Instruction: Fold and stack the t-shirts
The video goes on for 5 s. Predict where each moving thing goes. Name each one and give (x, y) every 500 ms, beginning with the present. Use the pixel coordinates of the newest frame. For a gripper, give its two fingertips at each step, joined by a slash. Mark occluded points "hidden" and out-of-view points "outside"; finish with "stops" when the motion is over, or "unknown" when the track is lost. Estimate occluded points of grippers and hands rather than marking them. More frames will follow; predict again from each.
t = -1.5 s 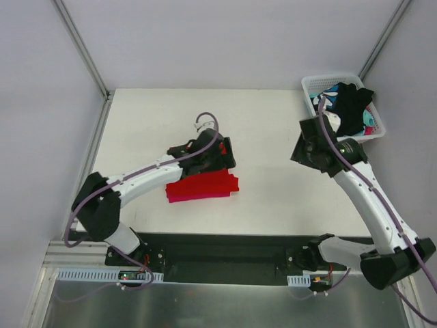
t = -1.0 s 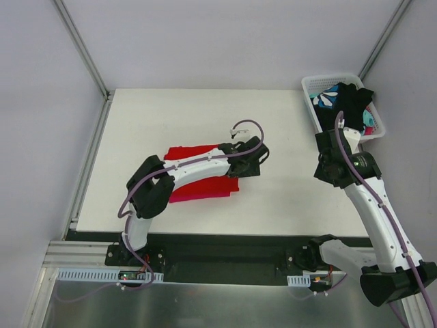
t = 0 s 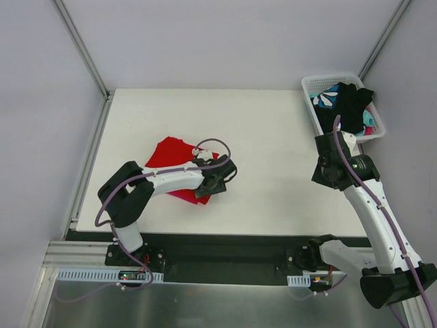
stack of folded red and pink t-shirts: (181, 170) (165, 158) (150, 145) (138, 137) (129, 131) (126, 129) (126, 129) (127, 126) (126, 117) stops
robot's left gripper: (202, 193)/(215, 189) (191, 177)/(203, 173) (174, 163)/(185, 157) (162, 144)/(172, 137) (152, 138)/(162, 131) (134, 125)/(146, 114) (124, 165)/(133, 155) (126, 149)/(133, 139) (129, 135)/(136, 126) (122, 131)/(129, 121) (101, 138)/(107, 127)

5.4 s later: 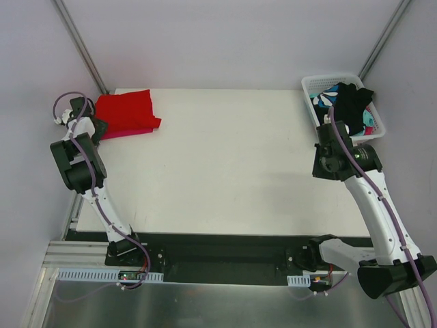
stack of folded red and pink t-shirts: (126, 114) (125, 113) (127, 111) (131, 109) (137, 107) (139, 107) (134, 104) stops
robot's left gripper: (98, 143)/(103, 132) (96, 138)/(100, 126) (101, 132)/(105, 121) (120, 125)/(126, 115) (122, 117)/(129, 107) (135, 124)/(143, 116) (120, 125)/(127, 116) (116, 124)/(123, 116) (129, 123)/(137, 115) (125, 112)/(134, 102) (170, 156)/(182, 149)
robot's right gripper: (318, 173)/(322, 174) (316, 173)/(318, 173) (313, 171)/(316, 171) (314, 170)/(317, 171) (316, 172)/(319, 172) (315, 174)/(318, 174) (315, 175)/(318, 175) (313, 175)/(315, 175) (315, 175)/(317, 175) (314, 172)/(318, 173) (315, 111)/(323, 114)

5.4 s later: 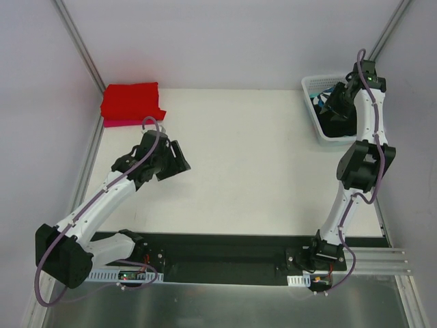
white laundry basket with clothes: (343, 108) (343, 108) (317, 120) (291, 133) (270, 143) (270, 143) (270, 143) (271, 143) (272, 143) (262, 145) (236, 150)
robot's left gripper: (176, 172)/(189, 166) (172, 176)/(185, 171) (170, 179)/(183, 173) (163, 173)/(177, 166) (146, 128)/(160, 118) (188, 132)/(203, 127) (213, 140)/(228, 140) (222, 144)/(237, 144) (222, 132)/(238, 130) (231, 151)/(246, 150) (191, 157)/(206, 154)
robot's right gripper: (322, 112)/(331, 118) (315, 126)/(323, 131) (306, 128)/(313, 133) (252, 144)/(259, 146) (227, 178)/(234, 178) (284, 155)/(296, 157) (303, 165)/(315, 168) (305, 167)/(317, 170) (303, 169)/(315, 172) stops

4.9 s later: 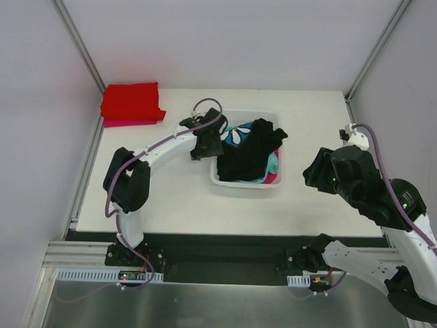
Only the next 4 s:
white laundry basket with clothes: (246, 148) (210, 153) (205, 153) (205, 153) (188, 157) (158, 164) (143, 167) (133, 167) (133, 167)
robot's left gripper: (200, 157)/(215, 155) (136, 158)/(151, 148) (152, 150)/(167, 143) (192, 141)/(206, 138) (180, 158)/(193, 152) (140, 173)/(151, 163) (115, 177)/(124, 165) (135, 131)/(149, 122) (184, 147)/(201, 147)
robot's right gripper: (304, 171)/(317, 174) (301, 174)/(314, 177) (299, 176)/(312, 178) (300, 176)/(313, 179) (302, 178)/(316, 180) (303, 178)/(317, 180) (304, 179)/(318, 181) (297, 180)/(312, 181) (291, 172)/(308, 172)

